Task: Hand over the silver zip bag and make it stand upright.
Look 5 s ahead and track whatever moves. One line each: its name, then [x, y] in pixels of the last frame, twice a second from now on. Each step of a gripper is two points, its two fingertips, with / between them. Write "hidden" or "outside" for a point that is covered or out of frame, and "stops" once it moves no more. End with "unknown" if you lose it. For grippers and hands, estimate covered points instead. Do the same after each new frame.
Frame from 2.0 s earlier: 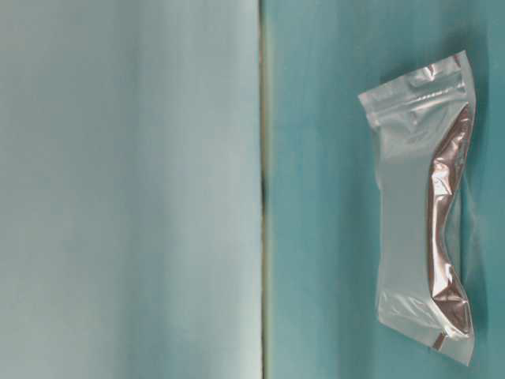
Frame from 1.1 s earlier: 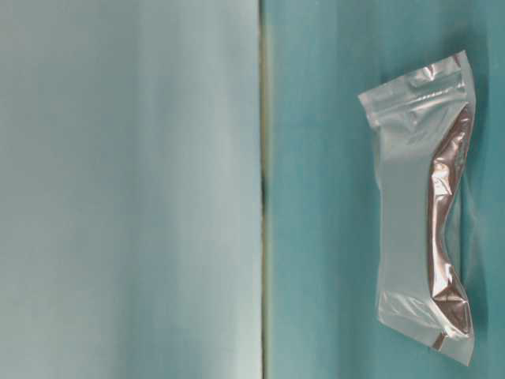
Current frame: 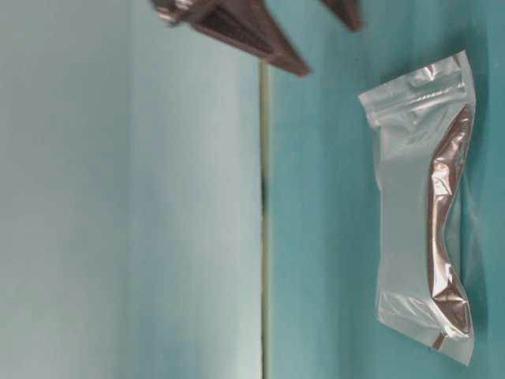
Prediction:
silver zip bag: [421, 207] [421, 207] [421, 207] [421, 207] [420, 207] [383, 194] [346, 181] [309, 168] [278, 175] [262, 176] [266, 175]
left gripper: [306, 72]/[357, 28] [351, 109]/[401, 61] [377, 141]/[421, 90] [385, 140]/[419, 92] [407, 123]/[409, 115] [341, 132]/[342, 125] [276, 142]/[275, 136] [211, 151]/[209, 147] [179, 168]/[178, 165] [168, 173]/[166, 171] [177, 170]/[176, 168]

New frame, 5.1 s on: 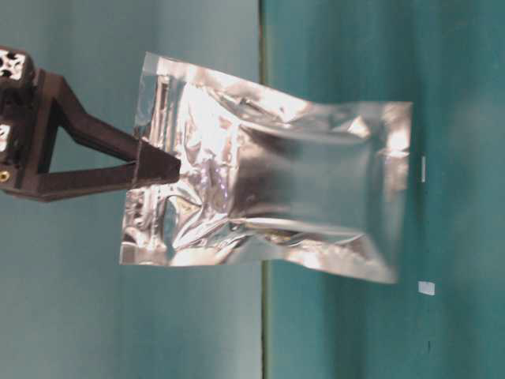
silver zip bag: [267, 175] [285, 168] [295, 166] [291, 164] [292, 163] [293, 163] [293, 164] [293, 166] stops
left gripper: [179, 170]/[178, 167] [201, 165]/[199, 163] [209, 163]/[207, 162] [212, 159]/[211, 158] [216, 157]/[214, 157] [218, 156]/[216, 156] [218, 160]/[216, 159] [218, 164]/[216, 163] [219, 169]/[217, 167] [221, 169]/[219, 168] [223, 169]/[222, 168]
right gripper: outside outside outside outside outside outside outside [346, 258]/[320, 257] [369, 199]/[337, 209] [377, 167]/[345, 184] [368, 163]/[347, 176]

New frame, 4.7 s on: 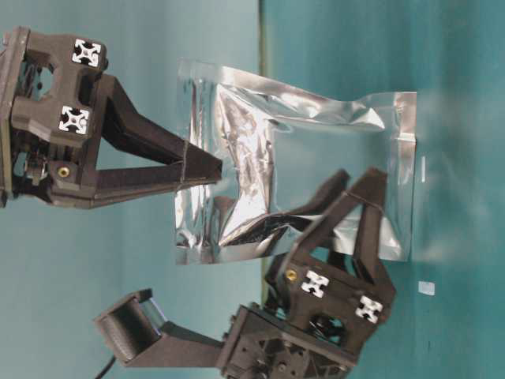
left gripper: [222, 170]/[220, 168] [224, 169]/[223, 168] [225, 169]/[224, 167] [226, 169]/[224, 167] [237, 166]/[221, 167] [240, 155]/[207, 156] [172, 115]/[158, 109] [124, 81]/[126, 67] [110, 54]/[121, 31] [104, 32]/[111, 6] [101, 26]/[106, 0]
right gripper: [378, 171]/[347, 188] [362, 159]/[347, 169] [362, 156]/[349, 166] stops

